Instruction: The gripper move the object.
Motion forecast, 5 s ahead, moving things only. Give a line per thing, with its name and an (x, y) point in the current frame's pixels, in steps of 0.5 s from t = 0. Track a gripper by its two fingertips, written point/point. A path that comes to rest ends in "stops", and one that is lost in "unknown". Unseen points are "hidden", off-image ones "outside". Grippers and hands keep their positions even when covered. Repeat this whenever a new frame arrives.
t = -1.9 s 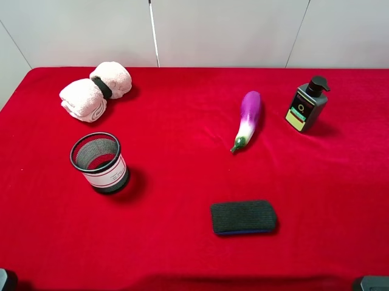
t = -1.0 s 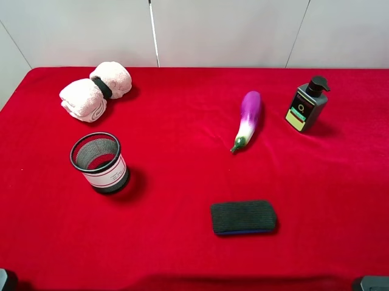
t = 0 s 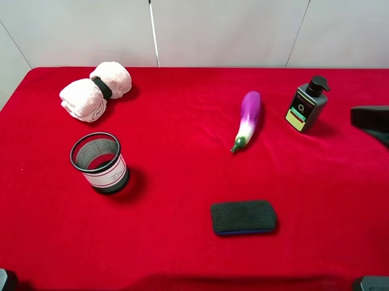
black robot gripper: (351, 114)/(388, 79) (306, 134)/(354, 91) (288, 159)/(318, 103) (275, 184)/(298, 130) (271, 197)/(289, 144) (267, 211)/(281, 157) (262, 222)/(272, 169) (255, 225)/(264, 174) (248, 228)/(256, 179) (244, 228)/(252, 180) (243, 231)/(250, 184)

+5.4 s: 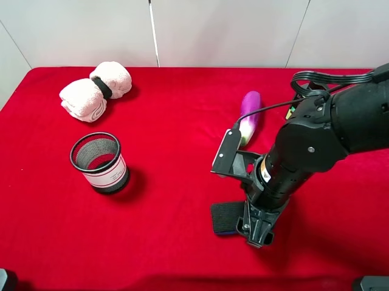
black and blue board eraser: (244, 218) (244, 218) (244, 217) (245, 215) (247, 214) (252, 215) (256, 216) (253, 205) (240, 183) (223, 155) (206, 124)
black robot gripper: (243, 233)/(249, 186) (243, 237)/(248, 191) (243, 236)/(247, 196) (245, 231)/(249, 201) (248, 229)/(253, 203) (252, 230)/(257, 204) (256, 231)/(261, 204) (251, 221)/(258, 193) (238, 201)/(246, 173) (223, 179)/(232, 149) (207, 150)/(217, 121)

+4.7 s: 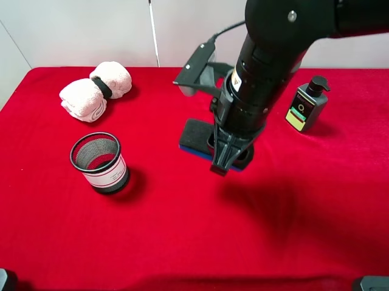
black and blue board eraser: (216, 145) (201, 113) (201, 98) (193, 95) (185, 92) (183, 107) (183, 119) (184, 126) (184, 129) stops
black robot gripper: (218, 171)/(227, 141) (202, 138)/(211, 110) (201, 118)/(210, 94) (193, 112)/(201, 90) (185, 106)/(193, 87) (183, 120)/(191, 101) (183, 131)/(190, 113) (184, 137)/(191, 119) (184, 140)/(191, 123) (184, 141)/(191, 124) (184, 147)/(193, 120)

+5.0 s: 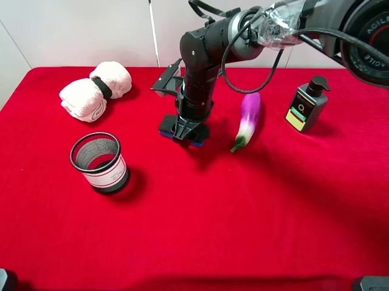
black robot gripper: (184, 147)/(193, 120) (182, 149)/(194, 114) (183, 136)/(197, 101) (193, 112)/(207, 77) (225, 108)/(239, 67) (274, 152)/(290, 99) (298, 193)/(319, 133) (317, 226)/(342, 159) outside outside outside

